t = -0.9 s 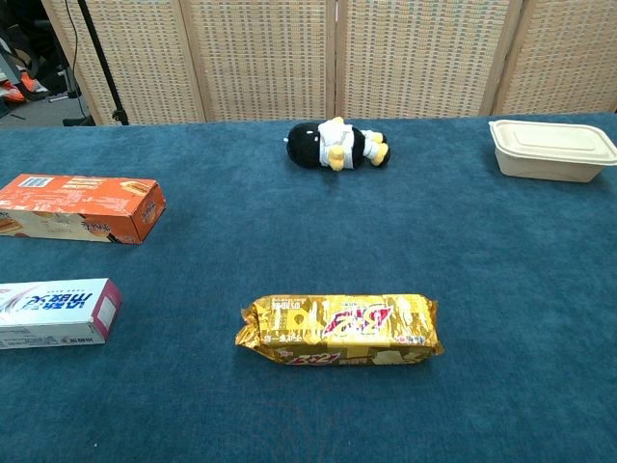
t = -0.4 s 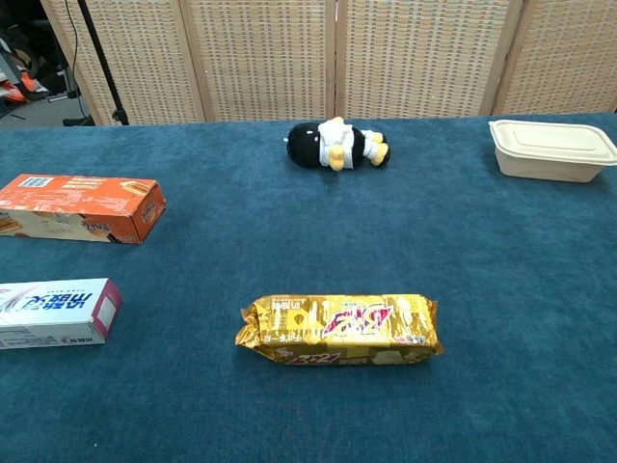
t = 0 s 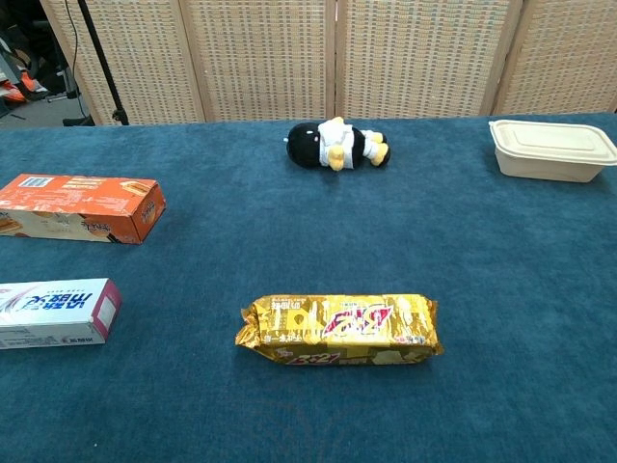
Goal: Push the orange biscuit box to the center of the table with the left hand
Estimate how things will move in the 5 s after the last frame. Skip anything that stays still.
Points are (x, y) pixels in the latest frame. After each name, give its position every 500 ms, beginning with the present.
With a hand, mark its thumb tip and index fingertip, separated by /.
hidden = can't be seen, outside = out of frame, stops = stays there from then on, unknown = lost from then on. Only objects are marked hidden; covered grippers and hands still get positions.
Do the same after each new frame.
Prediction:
orange biscuit box: (76, 207) (76, 207) (76, 207) (76, 207) (76, 207) (76, 207) (76, 207) (78, 208) (97, 211) (126, 216) (150, 219)
left robot hand: outside outside outside outside outside outside outside (6, 192)/(15, 169) (26, 194)/(38, 168) (49, 197)/(66, 171) (67, 205)/(86, 179)

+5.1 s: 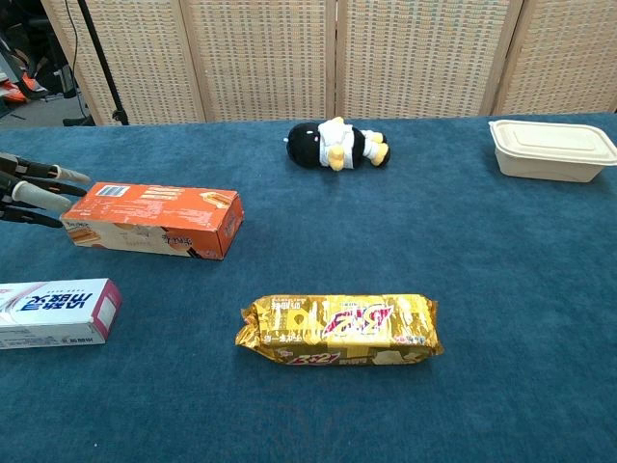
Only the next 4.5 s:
orange biscuit box: (154, 219) (193, 221) (236, 222) (277, 223) (307, 224) (327, 224) (341, 224) (350, 224) stops
left robot hand: (70, 206)/(90, 180) (103, 212)/(125, 185) (139, 220)/(162, 190) (178, 228)/(199, 194) (208, 236)/(227, 198) (232, 239)/(247, 196) (246, 235)/(257, 189) (248, 226)/(259, 178) (131, 209)/(156, 128) outside

